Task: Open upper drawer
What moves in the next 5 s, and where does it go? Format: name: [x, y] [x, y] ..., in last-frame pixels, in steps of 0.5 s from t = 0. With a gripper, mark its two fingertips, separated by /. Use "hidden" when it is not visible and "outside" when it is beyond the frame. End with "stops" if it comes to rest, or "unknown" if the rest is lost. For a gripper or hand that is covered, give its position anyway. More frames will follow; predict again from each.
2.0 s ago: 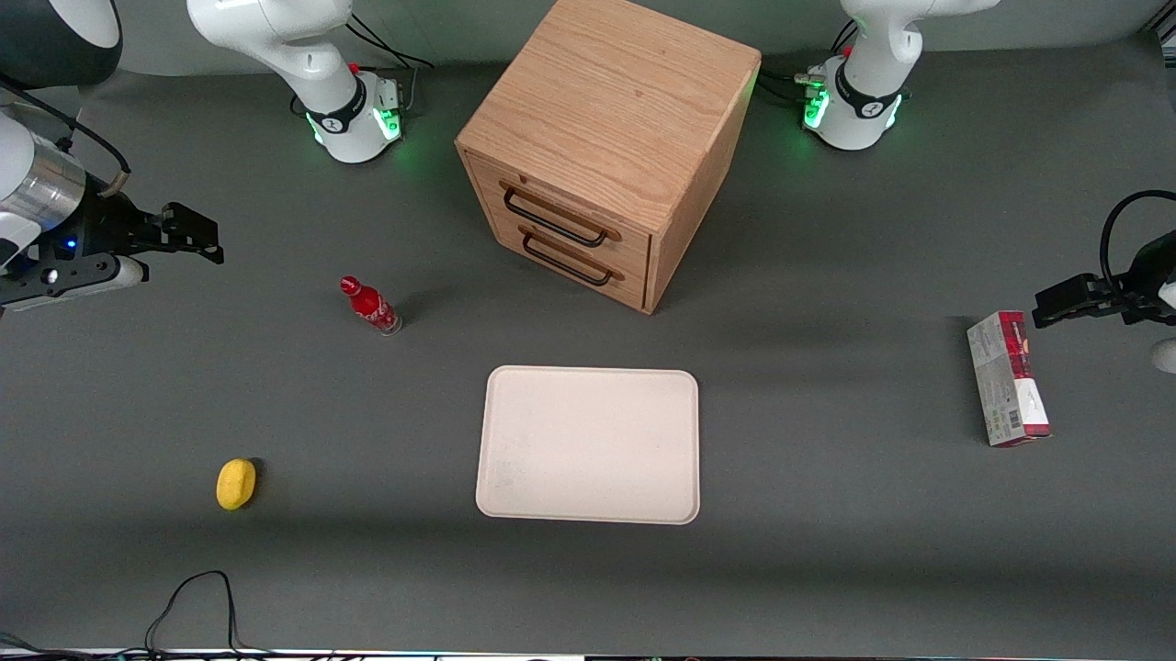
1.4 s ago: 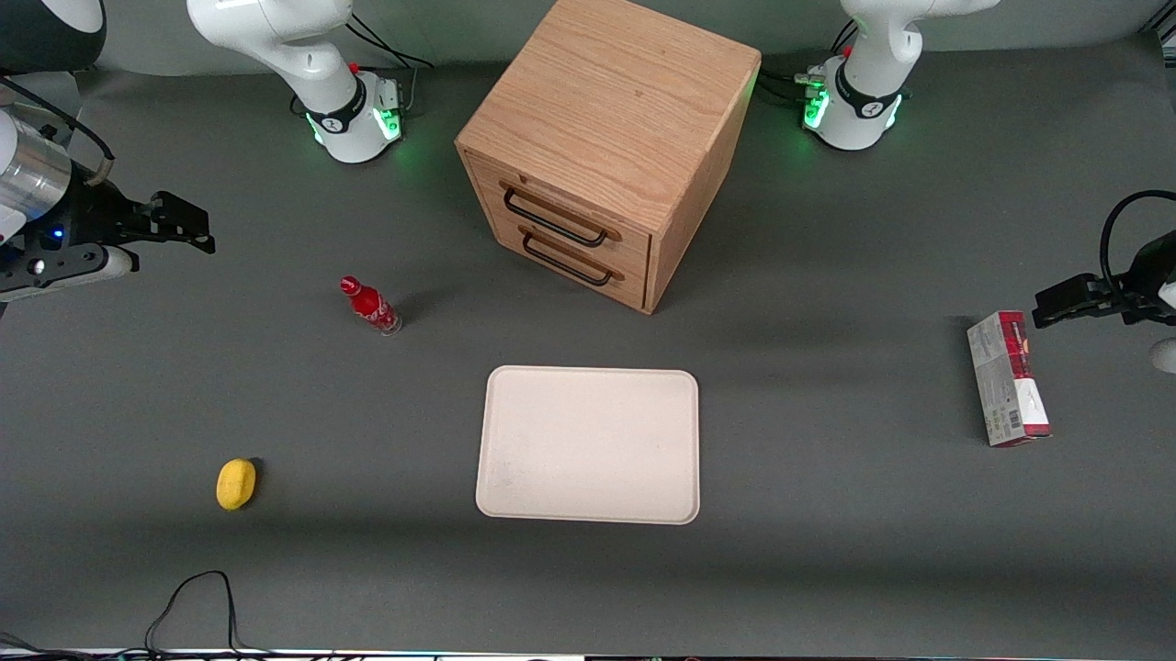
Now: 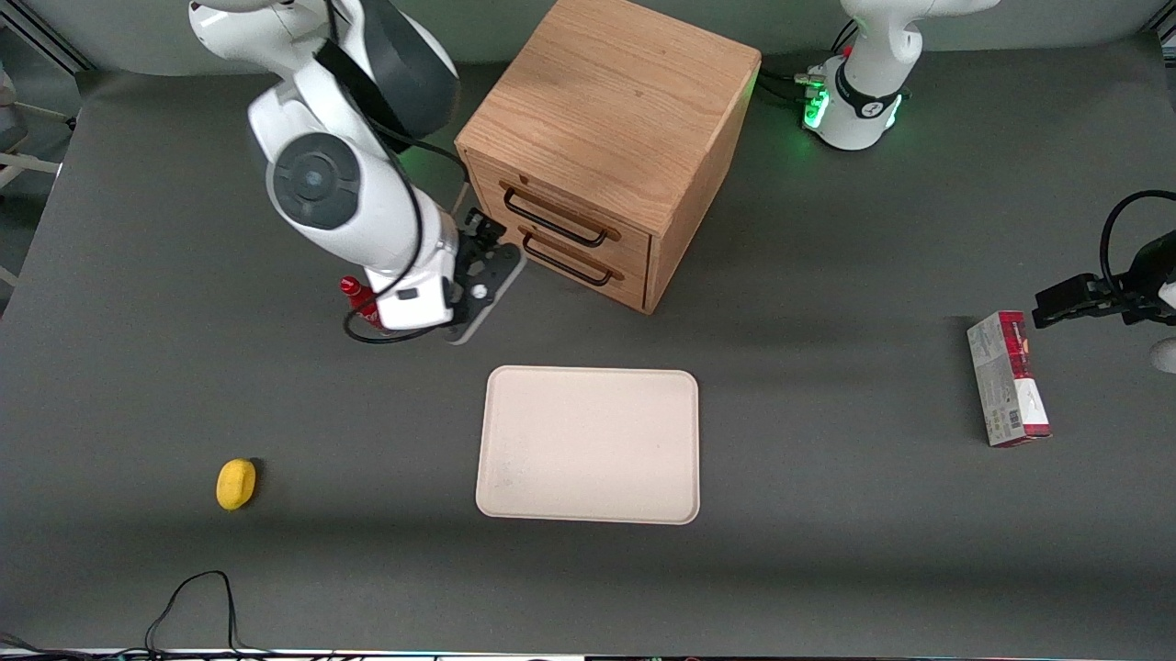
upper wooden drawer with black handle: [601, 143] [601, 143] [601, 143] [601, 143] [601, 143] [600, 144] [597, 151] [587, 169] [578, 183] [569, 199] [556, 218]
gripper: [452, 306]/[493, 254] [510, 293]/[541, 240] [526, 275]/[553, 223] [525, 271]/[552, 220] [527, 268]/[553, 217] [529, 274]/[555, 223] [527, 285]/[553, 235] [515, 302]/[540, 252] [507, 315]/[533, 265] [497, 331]/[525, 281] [483, 359]/[513, 309]

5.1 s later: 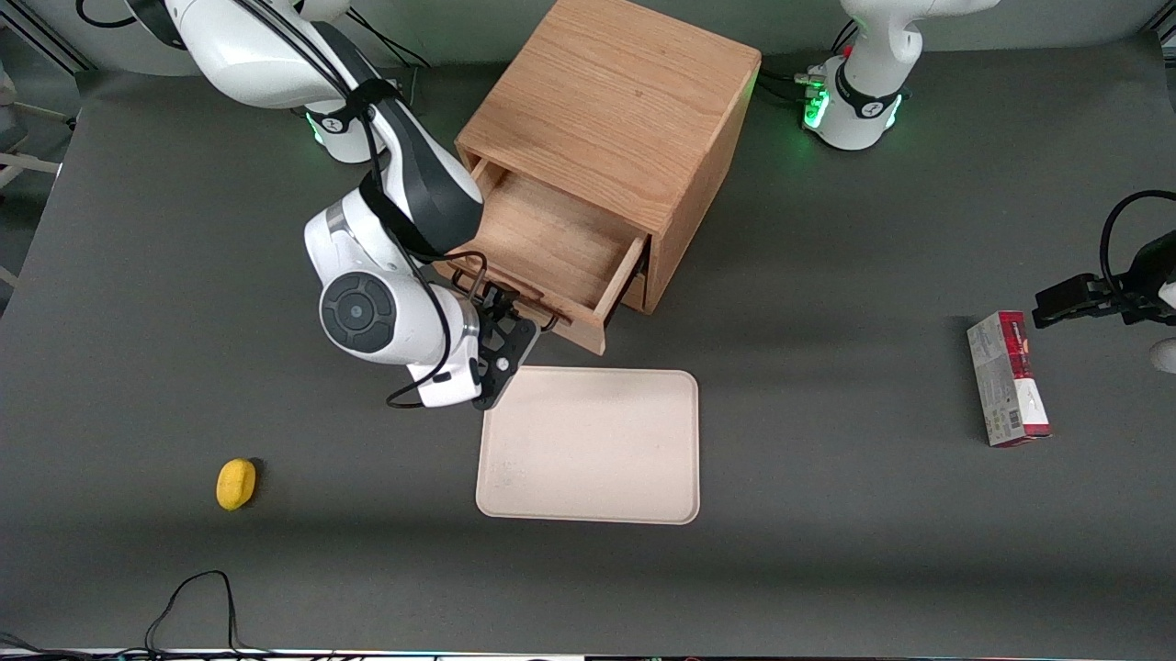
upper wooden drawer with black handle: [555, 220] [543, 242] [532, 258] [523, 276] [516, 285] [514, 287] [512, 290] stops
gripper: [482, 362]/[512, 312] [465, 383]/[495, 333] [450, 401]/[482, 351] [439, 425]/[473, 376] [432, 434]/[466, 384] [428, 436]/[462, 386] [423, 440]/[459, 389] [413, 444]/[449, 395] [409, 423]/[444, 372] [358, 374]/[394, 318] [246, 323]/[293, 270]

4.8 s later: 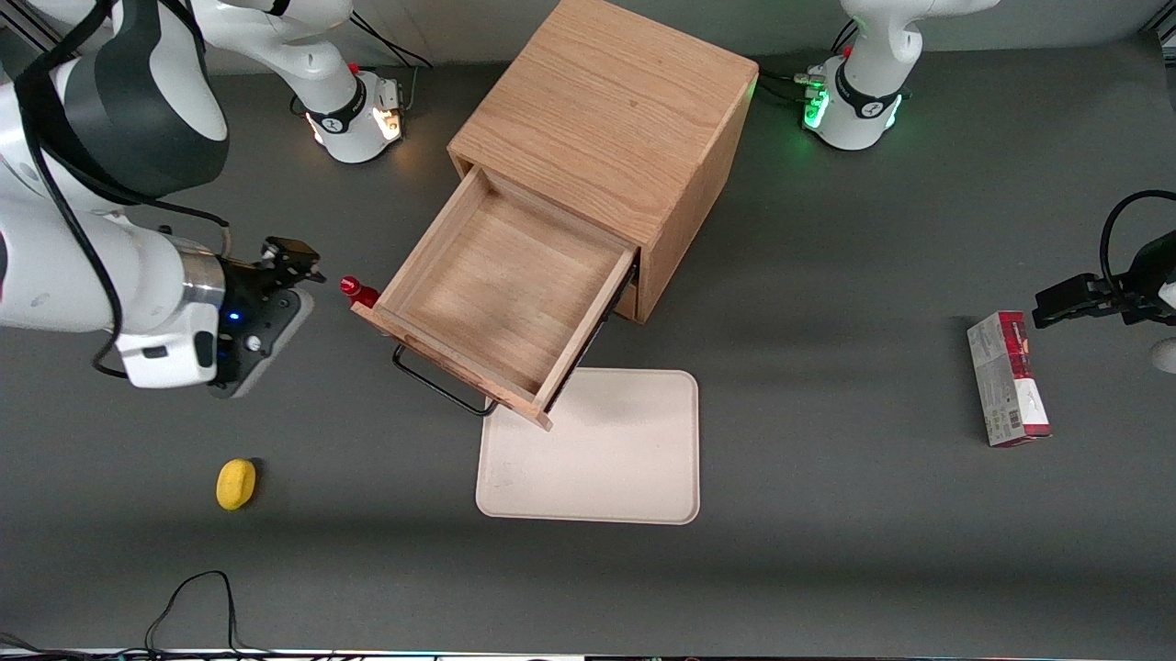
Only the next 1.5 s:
gripper: [279, 336]/[322, 280] [182, 324]/[237, 282] [146, 278]/[208, 252] [163, 262]/[225, 249]

